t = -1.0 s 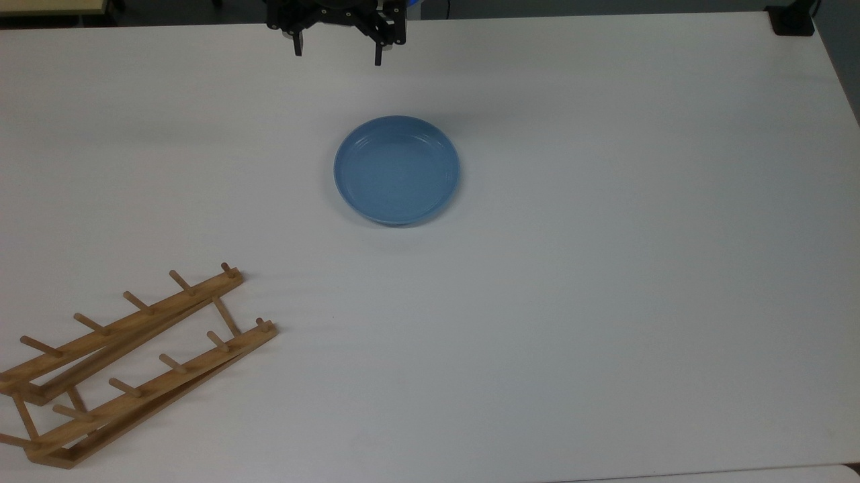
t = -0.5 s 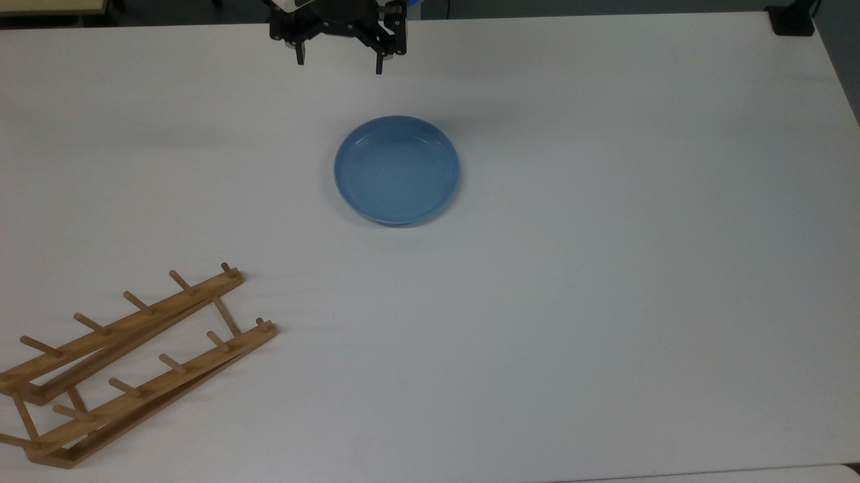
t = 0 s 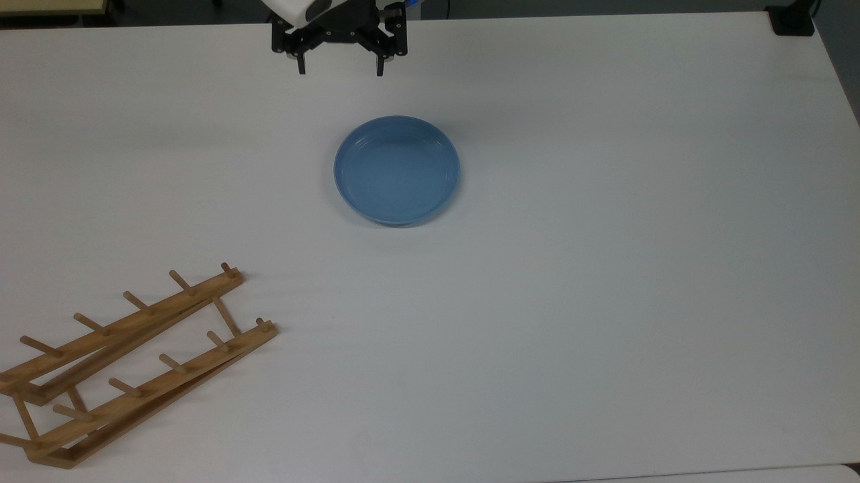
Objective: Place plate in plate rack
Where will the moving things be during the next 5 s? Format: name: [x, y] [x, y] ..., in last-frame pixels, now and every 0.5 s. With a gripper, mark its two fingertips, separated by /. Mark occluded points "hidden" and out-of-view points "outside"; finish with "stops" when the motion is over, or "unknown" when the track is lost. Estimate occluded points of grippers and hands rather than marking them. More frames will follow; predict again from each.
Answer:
blue plate: [396, 170] [396, 170] [395, 170] [391, 168] [387, 169] [358, 185] [243, 210] [109, 242] [49, 260] [53, 289] [68, 315]
gripper: [304, 70]/[375, 71] [293, 152]/[345, 136] [325, 181]/[332, 179] [323, 184]/[336, 180] [326, 183]/[331, 182] [294, 185]/[297, 185] [138, 181]/[142, 181] [31, 206]/[36, 207] outside outside [9, 251]/[13, 253]

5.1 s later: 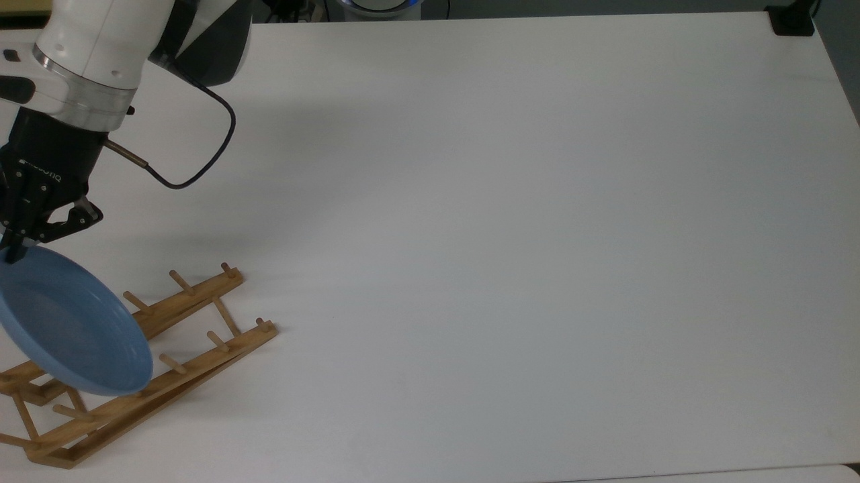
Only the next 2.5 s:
blue plate: [71, 321] [84, 326] [113, 334] stops
gripper: [7, 254]/[11, 256] [15, 265]/[20, 267] [25, 269]/[68, 290] [69, 263]/[143, 304] [224, 187]/[293, 217] [272, 47]/[345, 55]

